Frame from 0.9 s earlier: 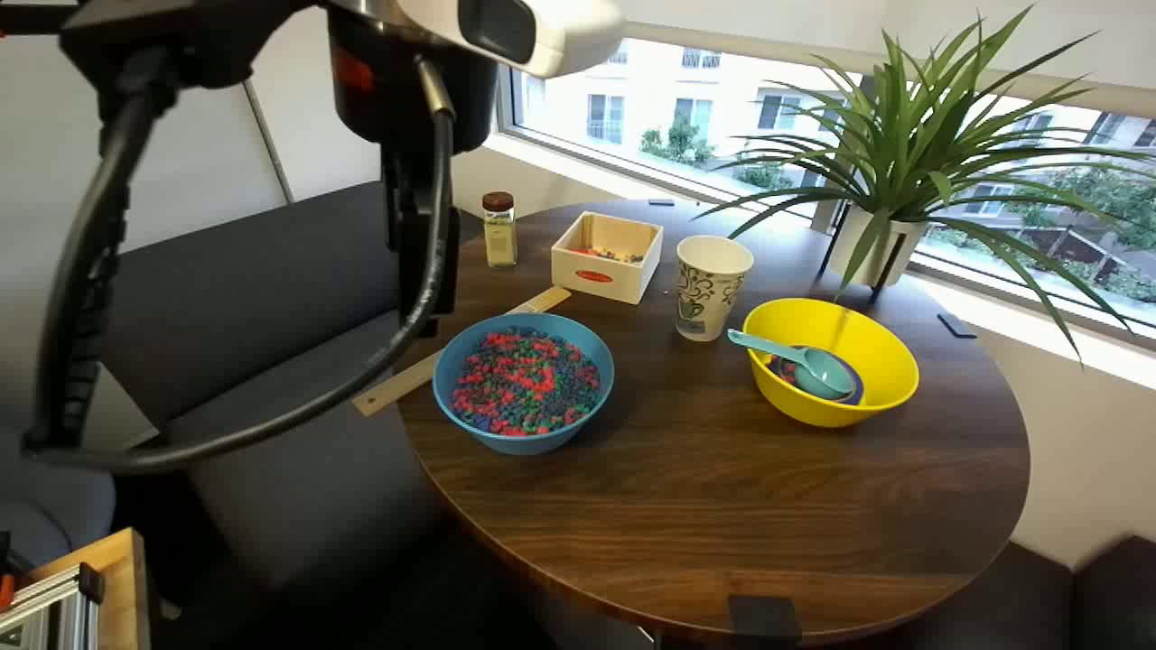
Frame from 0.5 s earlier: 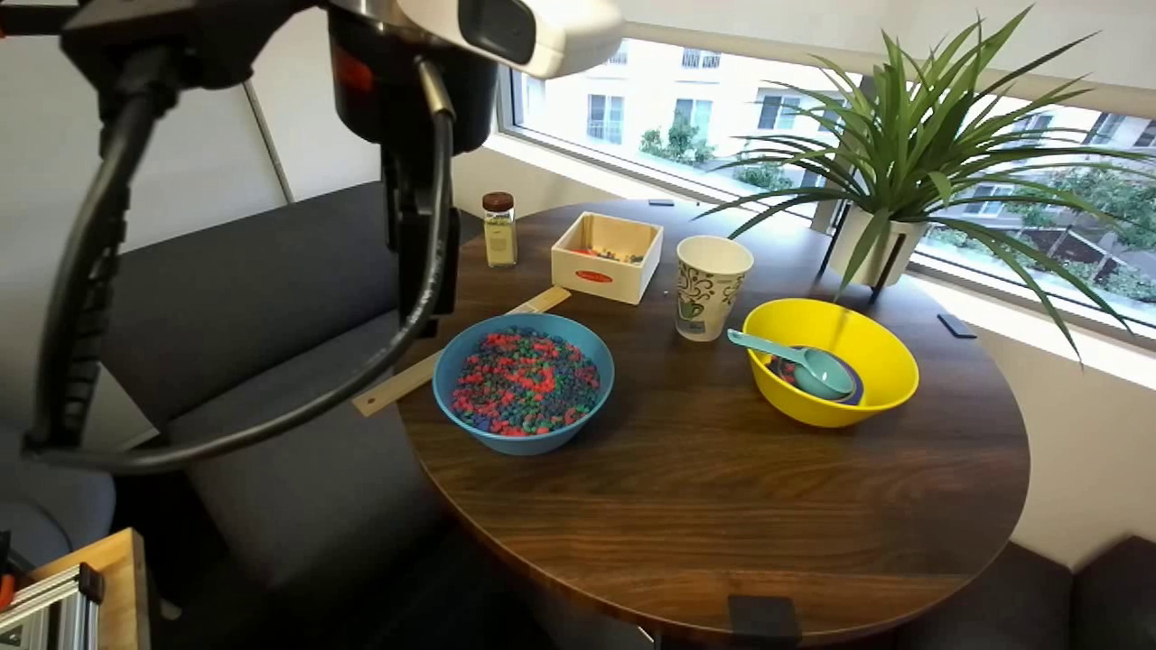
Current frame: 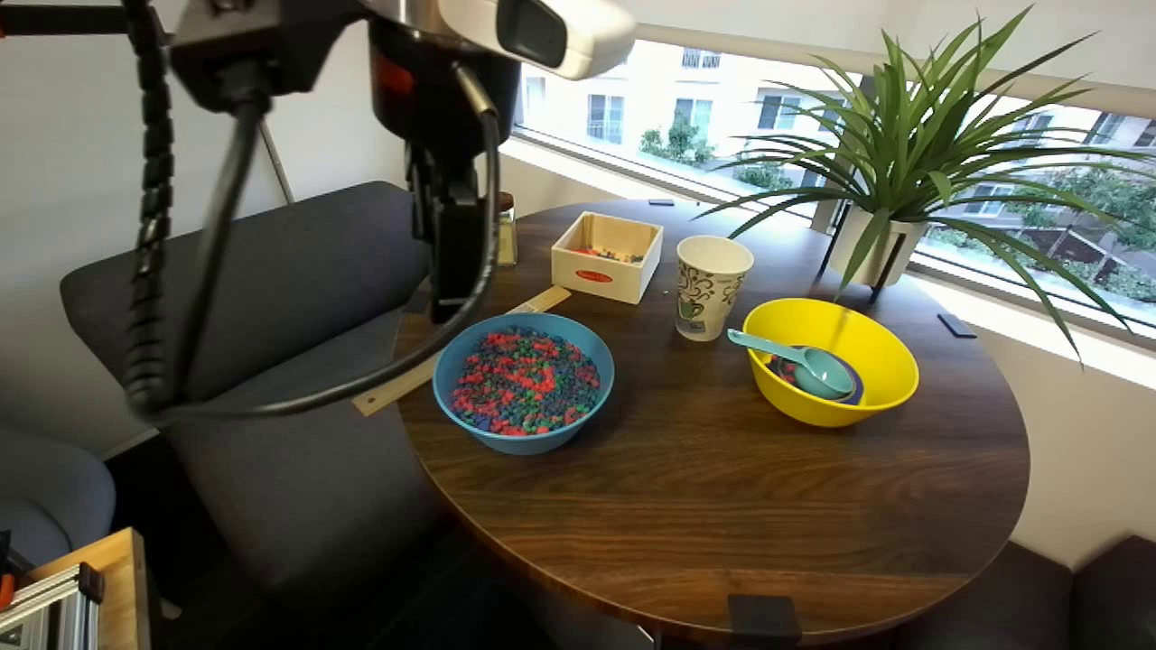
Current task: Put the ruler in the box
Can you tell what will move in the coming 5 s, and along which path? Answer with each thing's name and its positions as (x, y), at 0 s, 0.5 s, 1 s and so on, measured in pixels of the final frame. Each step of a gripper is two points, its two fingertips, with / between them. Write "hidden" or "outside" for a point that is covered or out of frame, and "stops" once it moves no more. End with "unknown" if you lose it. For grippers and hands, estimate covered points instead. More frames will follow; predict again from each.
gripper: (450, 322)/(429, 245) (469, 295)/(453, 235) (434, 293)/(422, 234) (462, 266)/(439, 211) (485, 278)/(444, 240) (486, 301)/(443, 267) (490, 295)/(445, 271) (548, 311)/(508, 288) (534, 332)/(498, 307) (519, 324)/(504, 313) (515, 327)/(500, 315)

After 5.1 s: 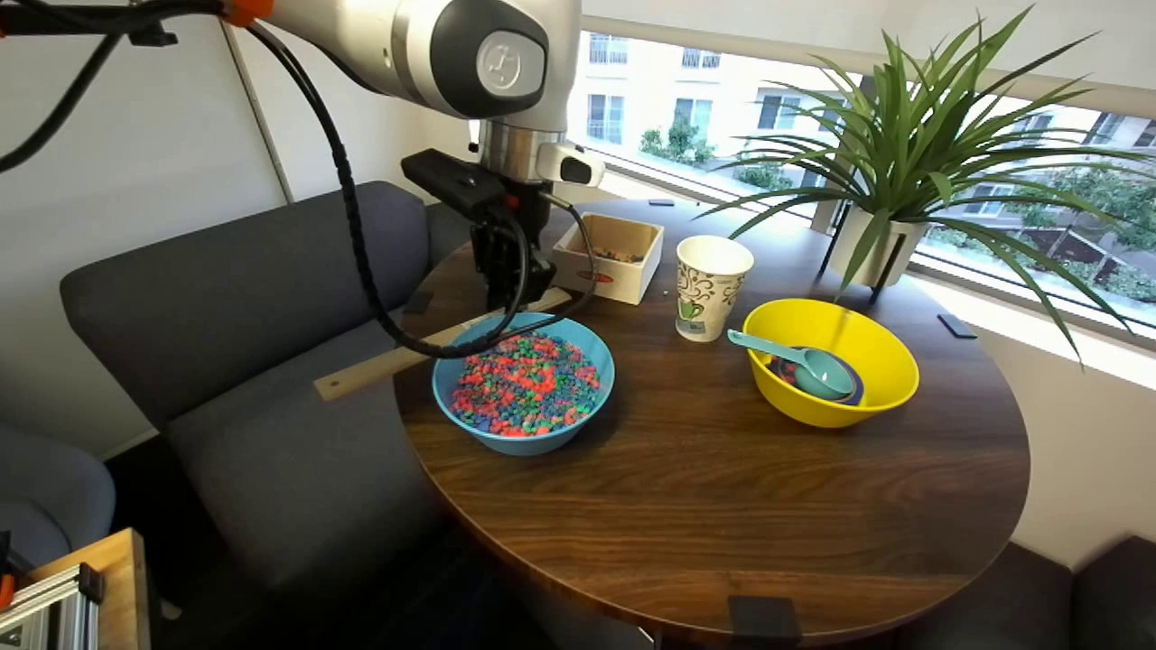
wooden ruler: (441, 341) (388, 285) (414, 259) (467, 236) (516, 211) (548, 183) (581, 155) (587, 156) (589, 162) (602, 198) (608, 213)
gripper: (512, 324)/(497, 313) (470, 276)/(454, 261) (484, 240)/(470, 225) (533, 206)/(518, 192) (598, 158)/(578, 151) (618, 130)/(596, 126) (598, 103)/(576, 105) (601, 97)/(579, 101) (587, 106)/(566, 111) (594, 145)/(575, 151) (601, 167)/(581, 173)

